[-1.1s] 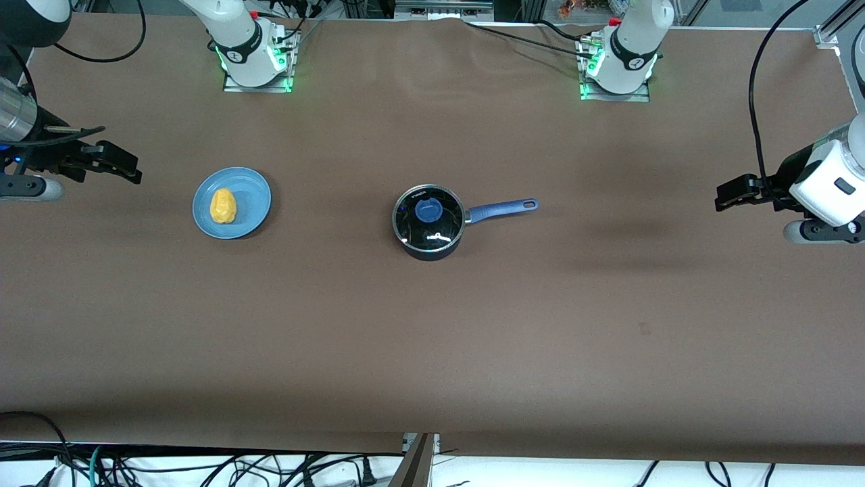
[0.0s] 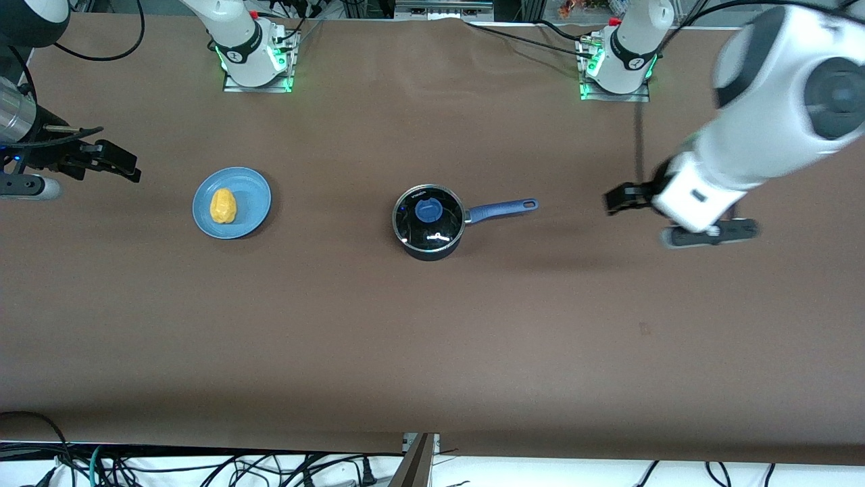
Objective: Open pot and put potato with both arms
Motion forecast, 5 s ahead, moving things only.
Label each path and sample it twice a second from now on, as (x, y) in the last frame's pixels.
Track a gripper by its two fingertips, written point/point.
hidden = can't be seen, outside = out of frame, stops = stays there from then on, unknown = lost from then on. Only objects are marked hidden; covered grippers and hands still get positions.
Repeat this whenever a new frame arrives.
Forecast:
glass lid with blue knob: (428, 218) (428, 218) (428, 218) (428, 218) (428, 218) (464, 228) (539, 248) (610, 267) (641, 270) (673, 273) (674, 273)
robot's left gripper: (611, 209)/(659, 205) (475, 223)/(518, 215) (425, 225)/(463, 215) (413, 219)/(449, 209) (416, 218)/(441, 210) (416, 218)/(441, 211) (466, 240)/(495, 234) (610, 266)/(640, 267) (678, 273)/(705, 279) (671, 271)/(695, 277) (679, 266)/(717, 274)
robot's right gripper: (86, 176)/(137, 178) (85, 175)/(136, 178) (86, 175)/(136, 178) (87, 174)/(138, 177) (88, 175)/(139, 177) (88, 175)/(139, 177) (89, 174)/(140, 176) (112, 174)/(161, 176) (164, 199)/(207, 197) (190, 208)/(229, 204) (203, 213)/(239, 209)

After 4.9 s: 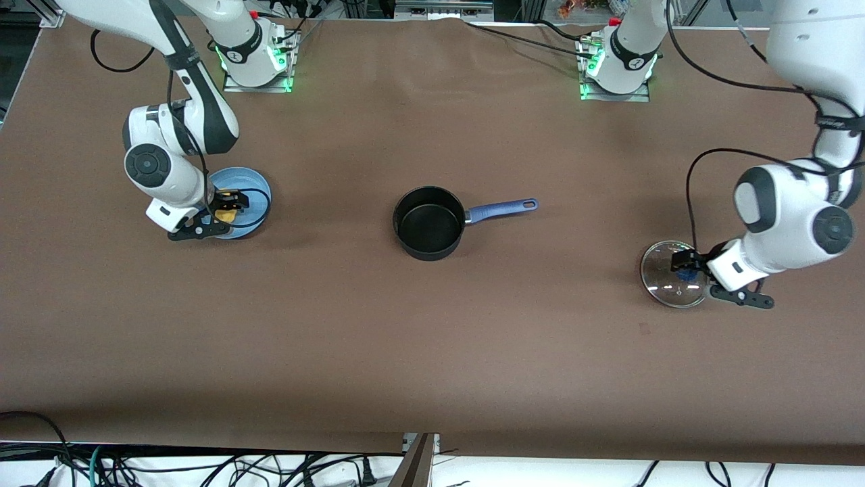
yellow potato: (223, 206) (223, 206) (234, 198) (268, 194) (356, 205) (422, 220) stops
robot's left gripper: (674, 268)/(711, 276) (727, 232)/(774, 237) (721, 203)/(772, 206) (721, 203)/(771, 205) (712, 204)/(762, 204) (713, 204)/(763, 204) (713, 204)/(764, 203) stops
robot's right gripper: (203, 214)/(239, 209) (210, 212)/(233, 209) (209, 207)/(234, 204) (247, 199)/(273, 198) (344, 206)/(369, 209) (415, 224)/(438, 228) (416, 224)/(438, 228) (415, 224)/(436, 227) (415, 224)/(436, 227) (410, 224)/(445, 229) (390, 218)/(429, 225)

